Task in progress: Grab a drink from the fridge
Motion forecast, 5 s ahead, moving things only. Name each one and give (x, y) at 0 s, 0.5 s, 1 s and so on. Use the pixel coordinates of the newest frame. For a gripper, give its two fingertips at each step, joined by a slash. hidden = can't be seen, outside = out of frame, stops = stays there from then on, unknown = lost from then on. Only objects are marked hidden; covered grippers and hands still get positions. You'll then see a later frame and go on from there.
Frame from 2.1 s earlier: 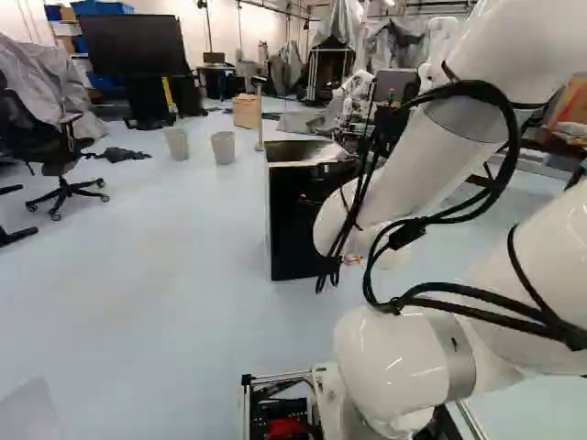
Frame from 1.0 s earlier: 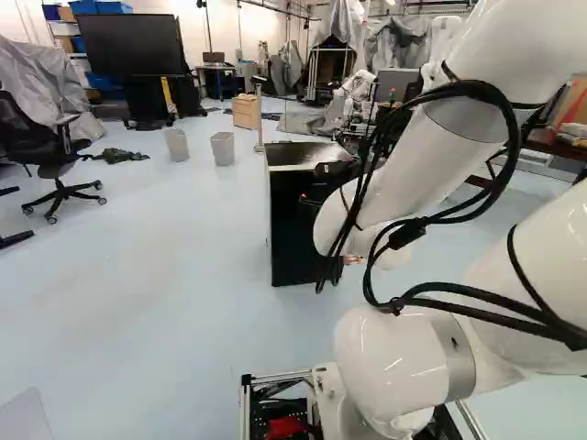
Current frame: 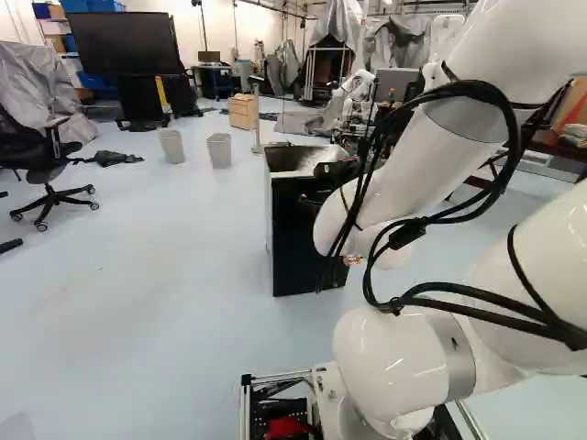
black mini fridge door: (315, 234) (323, 235) (333, 237) (339, 238) stops
black two-finger gripper: (304, 196)/(360, 192) (304, 196)/(360, 192) (304, 196)/(360, 192) (302, 196)/(358, 193) (298, 197)/(355, 196) (293, 192)/(348, 195) (291, 186)/(341, 194) (294, 185)/(340, 196) (298, 184)/(340, 199) (302, 183)/(341, 203) (302, 184)/(333, 207)

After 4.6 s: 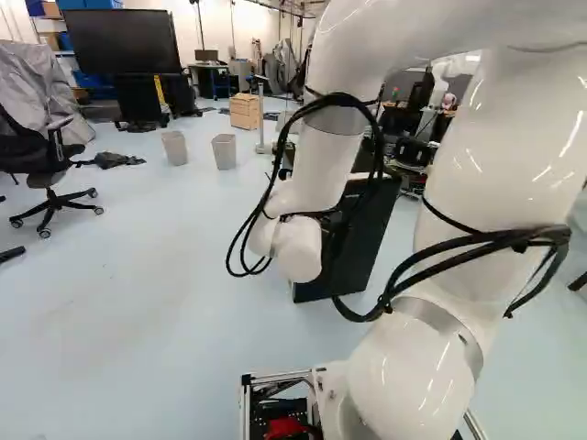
black two-finger gripper: (303, 183)/(341, 203) (302, 185)/(331, 207) (301, 184)/(323, 207) (299, 182)/(318, 203) (301, 184)/(317, 206) (303, 188)/(317, 211) (304, 190)/(316, 213) (306, 190)/(316, 213) (309, 190)/(319, 212) (314, 191)/(322, 210) (316, 192)/(323, 210)

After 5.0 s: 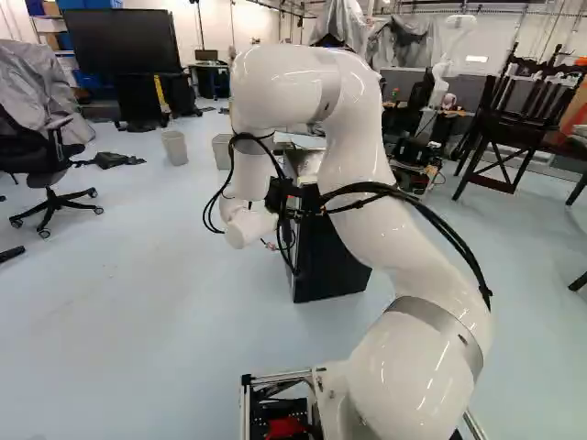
black mini fridge door: (339, 238) (339, 238) (339, 238) (339, 238) (339, 238) (342, 243) (347, 252) (346, 251) (346, 250) (346, 252) (349, 256)
black two-finger gripper: (316, 192)/(323, 210) (317, 192)/(324, 210) (318, 192)/(325, 210) (320, 192)/(326, 209) (323, 193)/(328, 210) (326, 195)/(332, 212) (330, 199)/(336, 214) (332, 201)/(338, 218) (337, 204)/(342, 222) (342, 207)/(348, 226) (347, 211)/(352, 231)

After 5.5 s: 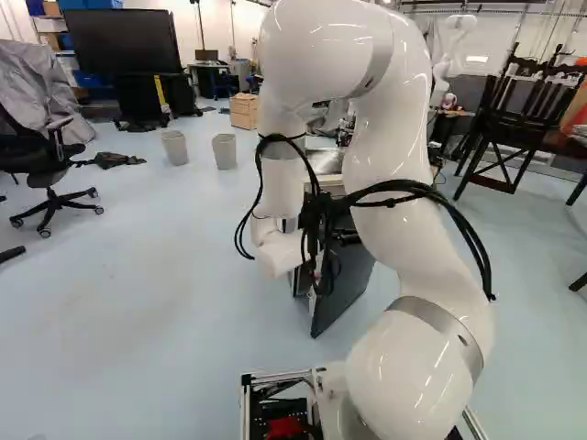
black mini fridge door: (352, 259) (356, 263) (360, 267) (365, 270) (370, 272) (376, 274) (382, 276) (387, 277) (391, 277) (397, 277) (405, 276)
black two-finger gripper: (354, 217)/(360, 237) (360, 222)/(365, 243) (365, 227)/(370, 249) (370, 232)/(374, 253) (375, 235)/(378, 256) (382, 238)/(384, 259) (389, 239)/(389, 260) (395, 236)/(393, 258) (402, 234)/(399, 255) (411, 231)/(408, 252) (422, 227)/(420, 248)

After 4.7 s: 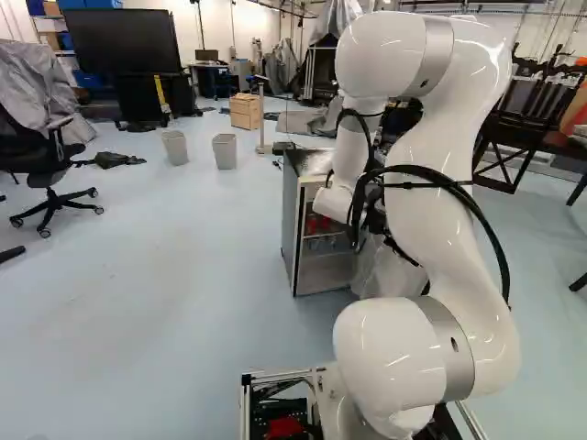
black mini fridge door: (400, 277) (408, 275) (415, 272) (421, 269) (427, 267) stops
black two-finger gripper: (415, 230)/(412, 251) (427, 225)/(425, 246) (434, 220)/(434, 241) (442, 215)/(444, 236) (448, 212)/(451, 232) (448, 212)/(452, 232) (444, 210)/(449, 231) (431, 206)/(442, 228) (415, 201)/(434, 224) (399, 195)/(426, 219) (380, 191)/(417, 213)

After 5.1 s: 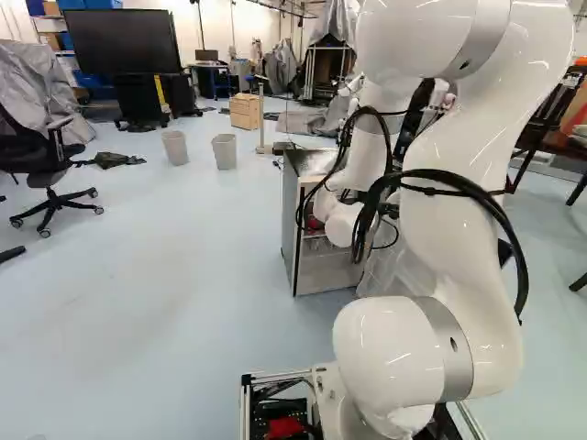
black two-finger gripper: (376, 191)/(415, 212) (353, 195)/(402, 209) (336, 201)/(386, 207) (327, 206)/(376, 208) (327, 208)/(371, 209) (326, 211)/(366, 211) (325, 214)/(363, 213) (324, 216)/(360, 216) (324, 219)/(357, 218) stops

